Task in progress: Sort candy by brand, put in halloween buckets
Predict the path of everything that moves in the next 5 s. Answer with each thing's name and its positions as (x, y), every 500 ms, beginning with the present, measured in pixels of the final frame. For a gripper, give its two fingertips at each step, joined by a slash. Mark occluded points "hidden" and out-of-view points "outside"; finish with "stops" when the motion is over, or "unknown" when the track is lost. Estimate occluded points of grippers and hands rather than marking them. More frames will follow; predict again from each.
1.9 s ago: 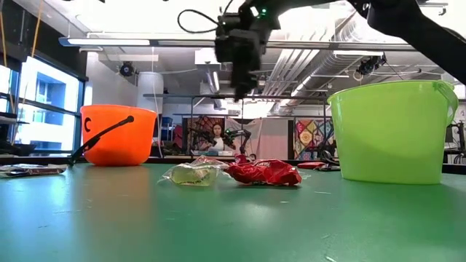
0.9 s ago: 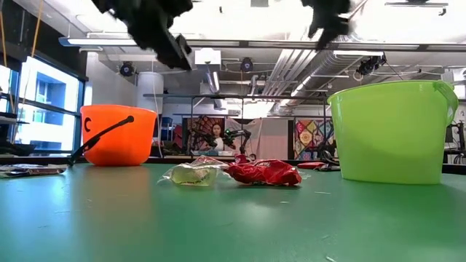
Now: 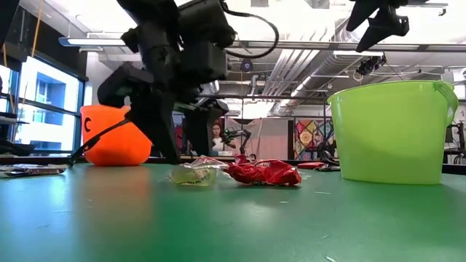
red candy in clear wrapper: (208, 167) (196, 131) (185, 96) hidden hidden hidden hidden hidden hidden hidden hidden
green candy in clear wrapper: (191, 175) (192, 175) (193, 174) (194, 174) (194, 174) (194, 174) (194, 174) (198, 155) (170, 85) hidden hidden
robot's left gripper: (205, 165)/(176, 165) (198, 180)/(183, 182) (187, 108)/(186, 107) (149, 83)/(150, 83) (138, 88)/(148, 83) (163, 77)/(139, 64) (198, 151)/(168, 156) (199, 183)/(179, 187) (169, 76)/(167, 76) (114, 57)/(115, 57) (118, 81)/(129, 80)
robot's right gripper: (348, 32)/(357, 52) (346, 34)/(356, 53) (343, 36)/(353, 53) (335, 35)/(347, 50) (335, 35)/(347, 50) (337, 35)/(347, 50) (343, 36)/(350, 52) (339, 30)/(352, 50) stops

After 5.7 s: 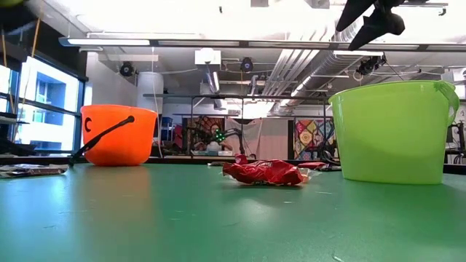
robot's left gripper: outside outside outside outside outside outside (126, 39)/(126, 39) (123, 88)/(123, 88) (121, 102)/(127, 101) (149, 32)/(155, 19) outside
robot's right gripper: (338, 31)/(349, 50) (338, 31)/(349, 50) (337, 31)/(349, 50) (337, 30)/(349, 50) (337, 30)/(349, 50) (336, 31)/(349, 50) (336, 31)/(349, 50) (327, 32)/(343, 49) (319, 43)/(335, 59) (255, 33)/(270, 64) (231, 156)/(258, 168)

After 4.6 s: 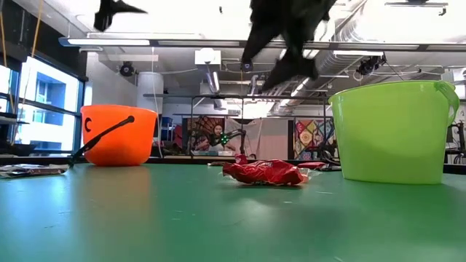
red-orange candy in clear wrapper: hidden hidden hidden (213, 124) (177, 87) (150, 80) hidden hidden hidden hidden hidden
orange candy in clear wrapper: (297, 175) (297, 175) (304, 174) (315, 174) stops
robot's left gripper: (151, 14)/outside outside outside outside outside outside outside outside outside outside outside
robot's right gripper: (245, 62)/(263, 90) (231, 168)/(259, 177) (240, 177)/(254, 179) (203, 120)/(204, 120) (168, 58)/(168, 58) (159, 82)/(159, 82) (142, 88)/(142, 88) (133, 82)/(147, 94) (173, 83)/(186, 91) (261, 89)/(265, 96) (321, 93)/(296, 103)

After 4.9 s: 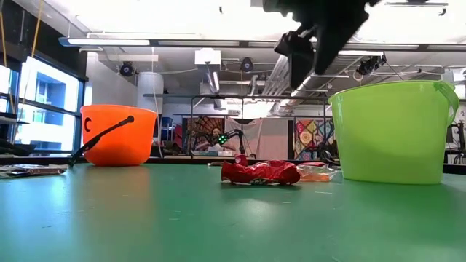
orange candy in clear wrapper: (315, 174) (315, 174) (315, 174) (291, 154) (266, 134) (238, 117) (193, 108) (147, 99) hidden hidden hidden
robot's right gripper: (316, 74)/(296, 89) (297, 152)/(275, 151) (296, 168)/(283, 165) (305, 177)/(292, 175) (286, 174)/(286, 174) (211, 98)/(211, 98) (157, 62)/(157, 62) (136, 80)/(136, 80) (131, 84)/(138, 97) (177, 75)/(185, 86) (252, 85)/(255, 97)

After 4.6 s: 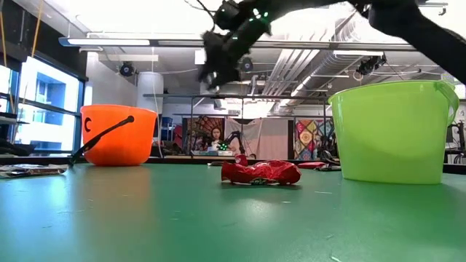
crumpled red candy packet: (260, 172) (260, 172) (260, 172) (260, 172) (269, 139) (284, 84) (316, 52) (355, 79) hidden hidden hidden
robot's left gripper: outside outside (188, 101)/(183, 89) (233, 153)/(226, 146) (243, 180)/(229, 186) (259, 128)/(259, 128) (306, 48)/(306, 48) (344, 70)/(346, 68) (288, 63)/(290, 54) (203, 46)/(205, 31) (202, 35)/(204, 18)
robot's right gripper: (197, 81)/(205, 90) (268, 72)/(270, 86) (311, 21)/(318, 37) (320, 29)/(328, 43) (322, 32)/(329, 45) (320, 32)/(328, 45) (305, 24)/(315, 36) (304, 25)/(316, 34) (325, 28)/(332, 40) outside outside

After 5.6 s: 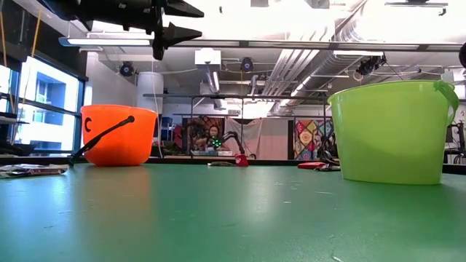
flat red candy bar: (312, 165) (312, 165) (312, 165) (312, 165) (312, 165) (312, 165) (312, 165) (312, 165) (312, 165) (309, 163) (292, 138)
robot's left gripper: (202, 34)/(204, 16) (202, 34)/(204, 16) (202, 13)/outside outside outside outside outside (181, 16)/outside stops
robot's right gripper: outside outside outside (361, 58)/(361, 58) (384, 89)/(389, 91) (288, 30)/(302, 51) (273, 89)/(284, 94) (291, 143)/(301, 143) (301, 164)/(311, 162) (303, 168)/(307, 168) (279, 107)/(279, 107)

